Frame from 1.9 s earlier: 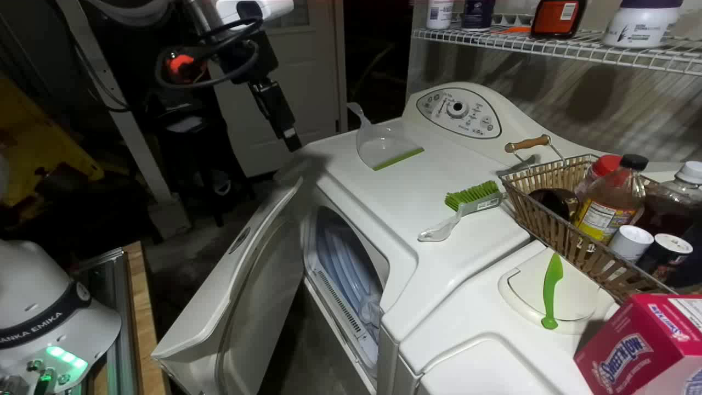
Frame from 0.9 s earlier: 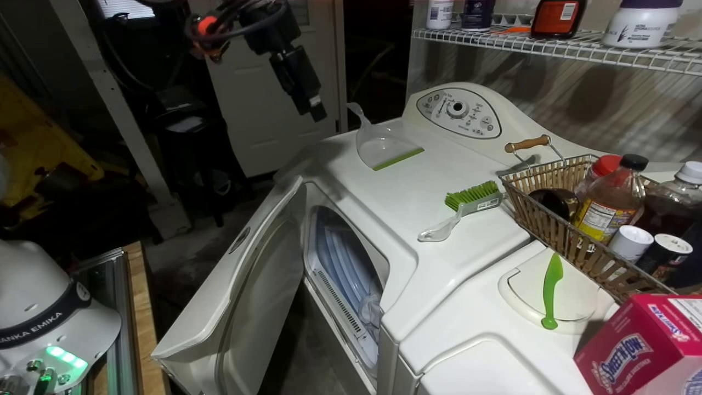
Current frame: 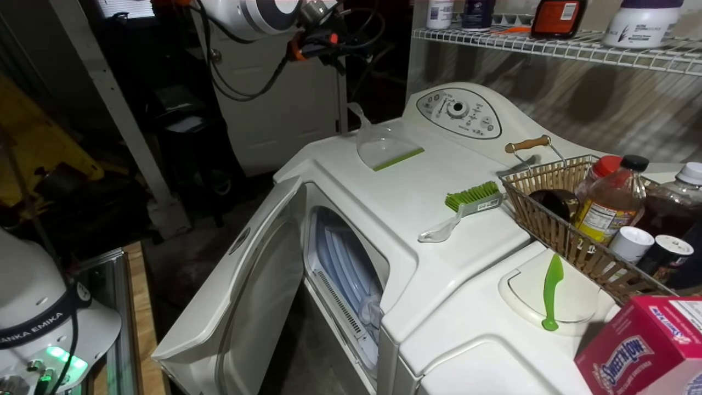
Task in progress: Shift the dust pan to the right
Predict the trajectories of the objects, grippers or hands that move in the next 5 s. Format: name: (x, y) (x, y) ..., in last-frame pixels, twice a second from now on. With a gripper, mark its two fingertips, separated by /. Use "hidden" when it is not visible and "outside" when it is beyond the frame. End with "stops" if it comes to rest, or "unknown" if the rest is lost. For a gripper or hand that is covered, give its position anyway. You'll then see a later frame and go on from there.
gripper: (372, 67)/(346, 72) (374, 67)/(348, 72) (368, 65)/(341, 72) (358, 68)/(332, 77) (352, 89)/(328, 99) (343, 99)/(326, 113) (358, 100)/(341, 114) (360, 103)/(341, 116) (364, 105)/(344, 117) (361, 108)/(351, 115) (359, 106)/(350, 111)

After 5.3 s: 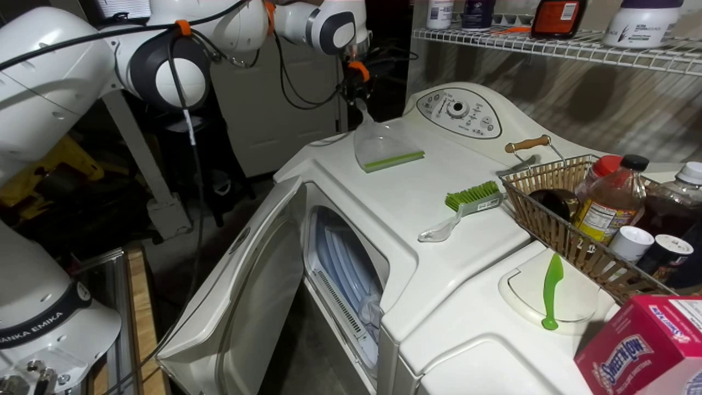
clear dust pan with green edge: (383, 143) (384, 145) (384, 147) (380, 149) (375, 151) (378, 161) (394, 186) (396, 197) (398, 208) (406, 217) (427, 221)
gripper: (366, 105)/(356, 109) (389, 103)/(378, 106) (412, 101)/(400, 101) (412, 93)/(401, 90) (408, 88)/(398, 85) (438, 125)/(428, 122) (473, 156)/(464, 153) (489, 181)/(484, 178) (483, 187)/(481, 184) (482, 216)/(489, 214) (482, 226)/(500, 228)

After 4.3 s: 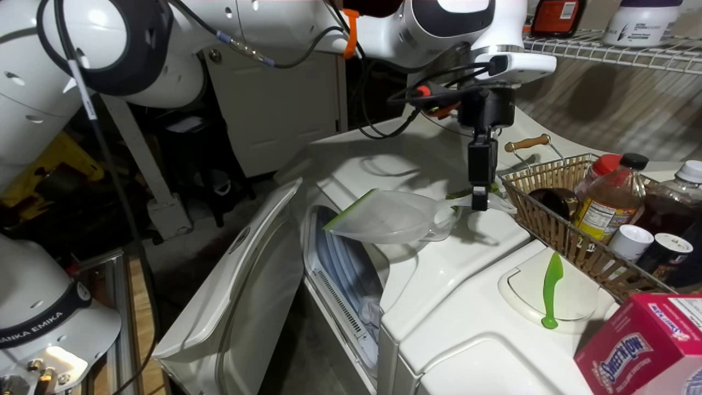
clear dust pan with green edge: (399, 215) (420, 220) (440, 224) (460, 234) (480, 244) (493, 253) (476, 244) (442, 229) (419, 218) (407, 214) (409, 219)
hand brush with green bristles: (463, 208) (463, 208) (463, 208) (463, 208) (463, 208) (463, 208) (458, 205) (447, 198) (440, 189) stops
gripper: (482, 208)/(485, 205) (482, 225)/(497, 225) (483, 219)/(508, 222) (517, 211)/(548, 212) (547, 223)/(578, 223) (549, 240)/(576, 239) (536, 240)/(559, 238) (488, 230)/(509, 230) (450, 221)/(470, 224) (433, 215)/(452, 219) (434, 221)/(454, 225)

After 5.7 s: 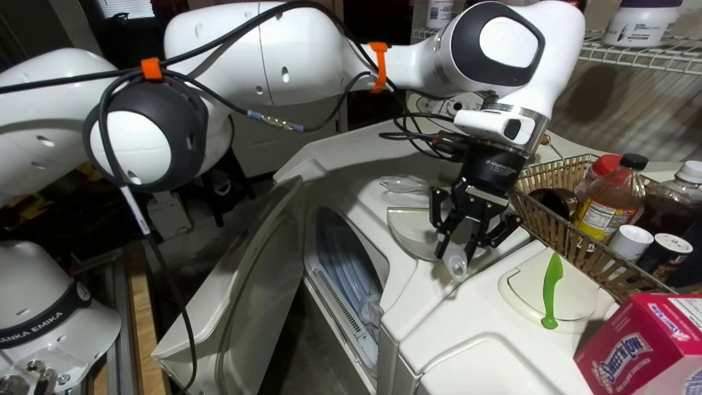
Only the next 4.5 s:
clear dust pan with green edge: (432, 235) (451, 222) (447, 226) (442, 231) (440, 233) (443, 232) stops
gripper: (440, 258)/(463, 265) (461, 255)/(483, 260) (452, 262)/(474, 268) (433, 265)/(455, 274) (431, 261)/(453, 270) (435, 256)/(458, 265) (438, 244)/(480, 256) (433, 218)/(490, 231) (454, 173)/(506, 179) (496, 154)/(527, 152)

